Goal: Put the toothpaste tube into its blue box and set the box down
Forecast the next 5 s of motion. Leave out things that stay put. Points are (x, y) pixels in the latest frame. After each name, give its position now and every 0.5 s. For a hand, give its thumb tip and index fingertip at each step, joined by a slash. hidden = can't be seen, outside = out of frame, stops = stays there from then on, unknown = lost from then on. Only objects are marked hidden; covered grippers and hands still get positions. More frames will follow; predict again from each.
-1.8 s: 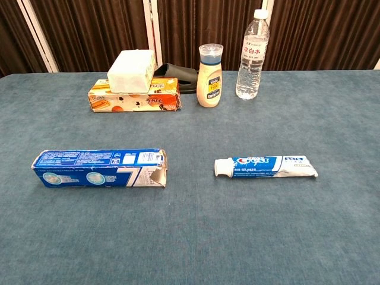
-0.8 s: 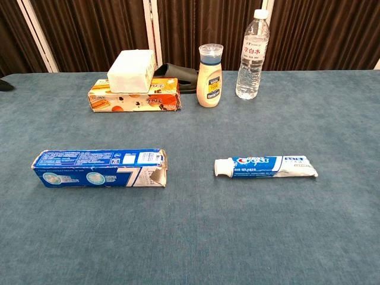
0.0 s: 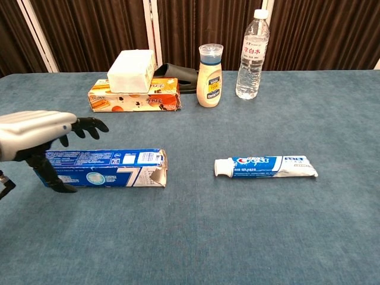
blue toothpaste box: (100, 168) (100, 169) (91, 170) (85, 143) (73, 84) (65, 66) (63, 64) (64, 64) (68, 66) (90, 71) (123, 78)
Crest toothpaste tube: (265, 167) (265, 167) (265, 167) (265, 167) (265, 167) (265, 167) (265, 167) (267, 168) (273, 162) (290, 83) (312, 13)
left robot hand: (76, 191)/(107, 131) (89, 189)/(116, 140) (90, 183)/(108, 147) (87, 156)/(102, 118) (69, 104)/(82, 56) (55, 89)/(63, 34) (52, 87)/(59, 31) (54, 88)/(60, 32) (59, 90)/(65, 35) (83, 95)/(89, 43) (117, 100)/(123, 52)
right robot hand: outside outside outside outside (378, 162)/(337, 103) (323, 176)/(286, 128) (292, 182)/(260, 144) (288, 182)/(263, 151) (292, 174)/(280, 151) (312, 96)/(302, 71) (338, 27)/(330, 0)

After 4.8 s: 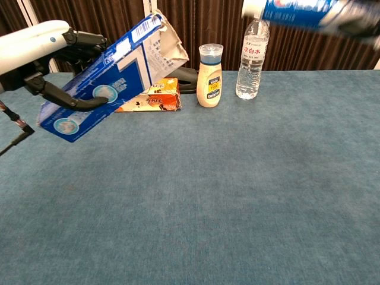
blue toothpaste box: (113, 77) (138, 78) (148, 74) (161, 71) (174, 71) (187, 71) (205, 65) (227, 55) (242, 36) (256, 40) (268, 33)
Crest toothpaste tube: (312, 13) hidden (318, 0) (316, 0) (314, 0) (314, 1) (312, 5) (315, 3) hidden hidden hidden
left robot hand: (107, 100)/(111, 51) (131, 100)/(141, 52) (140, 97)/(152, 47) (152, 96)/(162, 43) (165, 96)/(172, 43) (179, 95)/(185, 42) (197, 88)/(202, 36) (219, 77)/(218, 29) (237, 56)/(230, 8) (251, 63)/(246, 9) (263, 57)/(259, 7)
right robot hand: (338, 27)/(330, 0) outside outside outside outside outside (348, 2)/(338, 0) outside outside outside outside

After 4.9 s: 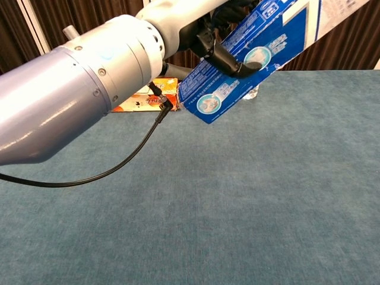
blue toothpaste box: (267, 41) (273, 2) (266, 1) (265, 0) (264, 0) (254, 0) (211, 0) (168, 0) (156, 0) (142, 0) (131, 59)
left robot hand: (261, 66)/(259, 9) (271, 23)/(258, 0) (265, 21)/(251, 0) (265, 18)/(250, 0) (266, 10)/(249, 0) (260, 2)/(237, 0) (216, 0)/(187, 0) (173, 0)/(143, 0) (162, 0)/(133, 0) (146, 0)/(131, 0) (129, 82)/(130, 38)

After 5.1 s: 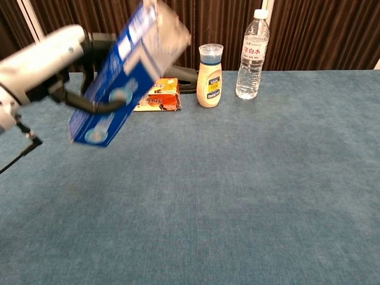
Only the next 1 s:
blue toothpaste box: (129, 74) (116, 133) (127, 160)
left robot hand: (125, 103)/(129, 48) (112, 152)/(127, 108) (93, 138)/(114, 83)

